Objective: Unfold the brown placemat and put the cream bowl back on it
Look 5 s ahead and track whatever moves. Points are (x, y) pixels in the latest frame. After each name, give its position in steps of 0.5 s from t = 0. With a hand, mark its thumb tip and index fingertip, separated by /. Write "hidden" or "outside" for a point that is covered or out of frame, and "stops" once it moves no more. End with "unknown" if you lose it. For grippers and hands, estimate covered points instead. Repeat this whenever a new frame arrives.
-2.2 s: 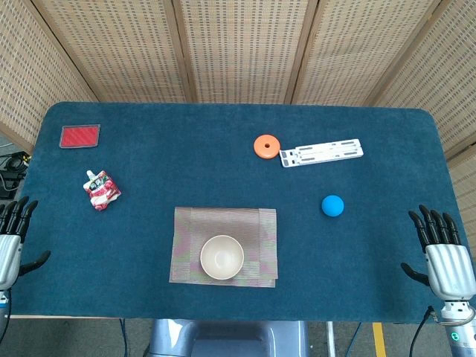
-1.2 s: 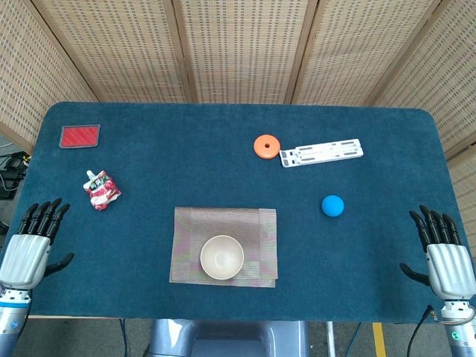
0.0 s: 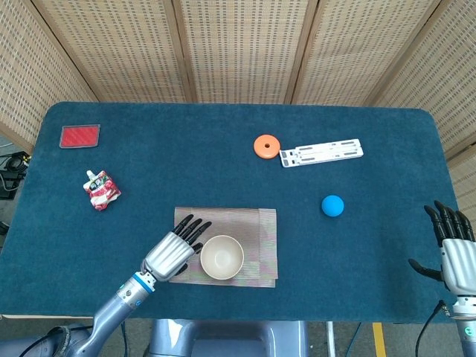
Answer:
cream bowl: (222, 257) (223, 256) (208, 244) (151, 224) (100, 220) stops
left robot hand: (187, 266)/(202, 246) (202, 265)/(216, 249) (194, 251)/(203, 240) (137, 237)/(144, 225) (86, 238)/(92, 229) (84, 245)/(92, 216) (110, 251)/(118, 223) (145, 260)/(151, 250) (158, 271)/(166, 262) (168, 278)/(175, 269) (171, 281)/(178, 272)

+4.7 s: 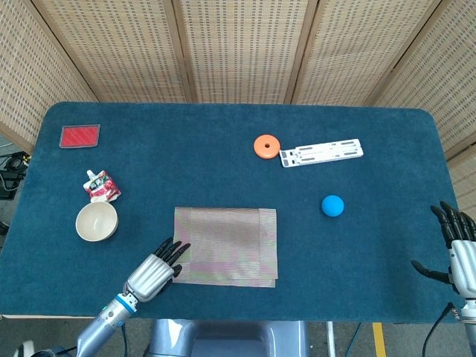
brown placemat: (224, 247) (224, 247) (224, 247) (224, 247) (224, 247) (224, 247) (224, 247) (225, 247) (224, 246) (222, 242) (221, 232)
left robot hand: (172, 280)/(179, 271) (170, 281)/(178, 273) (168, 281)/(176, 272) (170, 280)/(177, 271) (169, 280)/(177, 270) (169, 281)/(178, 271) (172, 281)/(179, 271) (175, 278)/(181, 270) (174, 261)/(180, 252) (168, 205)/(171, 196) (166, 165)/(169, 154)
right robot hand: (412, 261)/(431, 206) (412, 262)/(431, 207) (411, 262)/(431, 207) (411, 263)/(429, 207) (411, 263)/(429, 208) (411, 263)/(429, 208) (409, 263)/(428, 208) (408, 264)/(427, 209) (411, 263)/(429, 207) (417, 257)/(440, 203) (419, 254)/(440, 201)

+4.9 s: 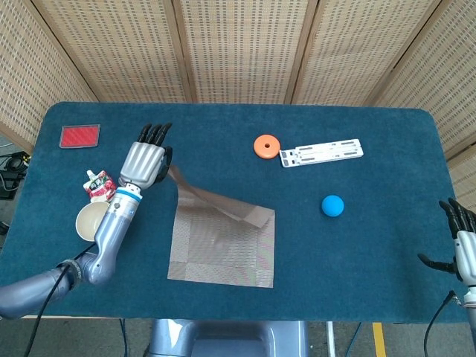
brown placemat: (221, 236) (222, 218) (224, 214) stops
left robot hand: (167, 167)/(170, 158) (163, 157)/(166, 141) (156, 170)/(161, 132) (103, 216)/(101, 170) (69, 248)/(63, 196) (60, 255)/(49, 203) (57, 254)/(45, 202) (58, 256)/(47, 203) stops
right robot hand: (418, 254)/(440, 202) (422, 253)/(444, 201) (419, 254)/(440, 202) (408, 260)/(423, 207) (390, 269)/(396, 216) (339, 287)/(333, 234) (289, 301)/(275, 251) (277, 293)/(269, 243) (269, 292)/(263, 244) (265, 285)/(262, 238) (261, 277)/(261, 232)

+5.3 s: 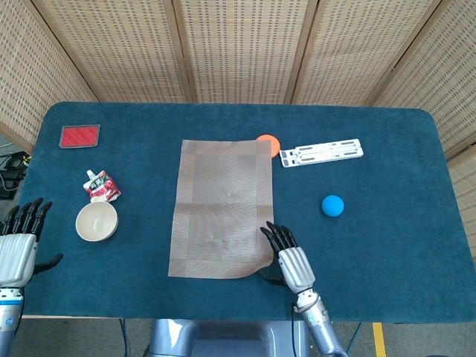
brown placemat: (222, 210) (222, 210) (222, 210) (222, 209) (234, 214) (257, 223) (277, 225) (282, 225) stops
left robot hand: (62, 254)/(51, 202) (63, 254)/(52, 202) (64, 254)/(53, 202) (64, 254)/(53, 202) (65, 255)/(54, 203) (66, 256)/(57, 204) (70, 255)/(61, 203) (84, 241)/(82, 190) (119, 219)/(127, 175) (156, 214)/(172, 177) (178, 214)/(197, 181)
right robot hand: (258, 271)/(261, 228) (261, 268)/(265, 258) (263, 264)/(266, 260) (265, 264)/(267, 260) (289, 263)/(292, 258) (333, 248)/(335, 242) (370, 233)/(376, 212) (393, 234)/(409, 191) (401, 236)/(422, 191) (404, 236)/(426, 191) (406, 234)/(429, 189)

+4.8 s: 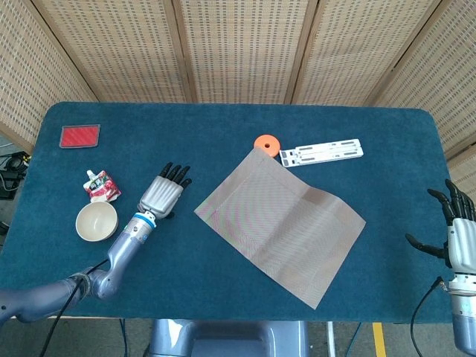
brown placemat: (282, 225) (282, 225) (283, 225) (284, 225) (273, 224) (258, 228) (248, 239) (240, 243) stops
blue ball: hidden hidden hidden hidden (324, 202) (315, 198) (307, 196) (303, 196) stops
left robot hand: (173, 214)/(191, 180) (186, 215)/(205, 183) (204, 212)/(218, 187) (215, 208)/(226, 189) (204, 208)/(214, 191) (187, 222)/(196, 208) (181, 251)/(191, 240) (169, 263)/(190, 239) (158, 271)/(182, 237) (109, 266)/(124, 230) (69, 259)/(74, 234)
right robot hand: (406, 235)/(428, 190) (406, 234)/(429, 189) (407, 232)/(431, 188) (408, 231)/(431, 187) (407, 232)/(431, 187) (403, 234)/(425, 189) (397, 238)/(418, 193) (395, 242)/(415, 196) (392, 247)/(411, 200) (388, 252)/(405, 205) (385, 254)/(400, 207)

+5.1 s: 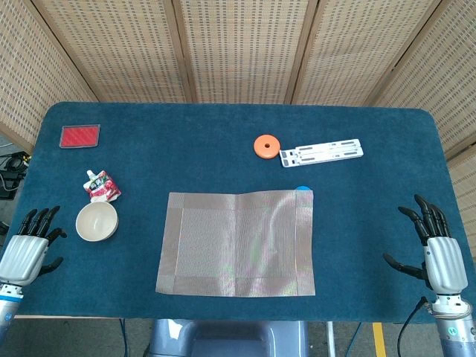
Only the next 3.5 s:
cream bowl: (97, 222) (97, 222) (101, 219) (113, 214) (161, 209) (210, 209) (239, 219) (243, 225)
blue ball: (302, 196) (302, 196) (302, 196) (304, 196) (307, 195) (312, 193) (321, 191) (331, 191)
left robot hand: (62, 258)/(65, 236) (75, 250)/(77, 231) (87, 241)/(90, 231) (101, 236)/(104, 228) (146, 230)/(151, 221) (193, 227)/(199, 219) (223, 232)/(230, 224) (224, 242)/(241, 219)
right robot hand: (384, 254)/(399, 208) (384, 254)/(399, 208) (384, 255)/(399, 208) (385, 255)/(401, 208) (390, 251)/(409, 204) (397, 247)/(418, 200) (402, 243)/(424, 196) (402, 242)/(425, 196)

